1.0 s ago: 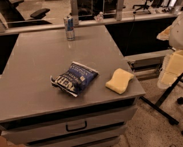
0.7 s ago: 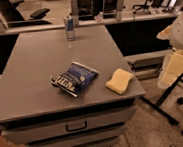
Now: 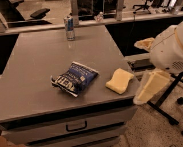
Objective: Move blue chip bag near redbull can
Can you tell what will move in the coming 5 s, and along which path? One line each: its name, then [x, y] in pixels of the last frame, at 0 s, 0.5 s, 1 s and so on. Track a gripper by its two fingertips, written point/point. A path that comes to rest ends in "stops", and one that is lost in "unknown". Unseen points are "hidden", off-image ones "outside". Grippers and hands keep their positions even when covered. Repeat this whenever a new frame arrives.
blue chip bag: [75, 79] [75, 79] [75, 79] [75, 79] [75, 79] [75, 79] [74, 78] [73, 76] [73, 75] [77, 71] [79, 68]
robot gripper with yellow fingers: [135, 45]/[136, 103] [113, 48]/[114, 107] [102, 50]/[101, 108] [96, 53]/[91, 108] [89, 56]/[82, 109] [84, 59]/[75, 109] [77, 65]/[71, 103] [73, 71]/[69, 93] [74, 71]/[71, 84] [77, 67]/[74, 77] [79, 63]/[77, 73]

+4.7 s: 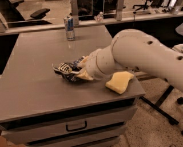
blue chip bag: [78, 70] [80, 68] [81, 65] [82, 52] [83, 39] [83, 38] [81, 38] stops
robot gripper with yellow fingers: [78, 65]/[75, 75] [79, 62]/[78, 71] [81, 59]/[80, 68] [82, 44]/[81, 53] [83, 30]/[82, 38] [83, 28]/[82, 37] [81, 29]/[80, 37] [82, 27]/[79, 42] [83, 25]/[79, 46] [89, 20]/[80, 51] [109, 12]/[86, 53]

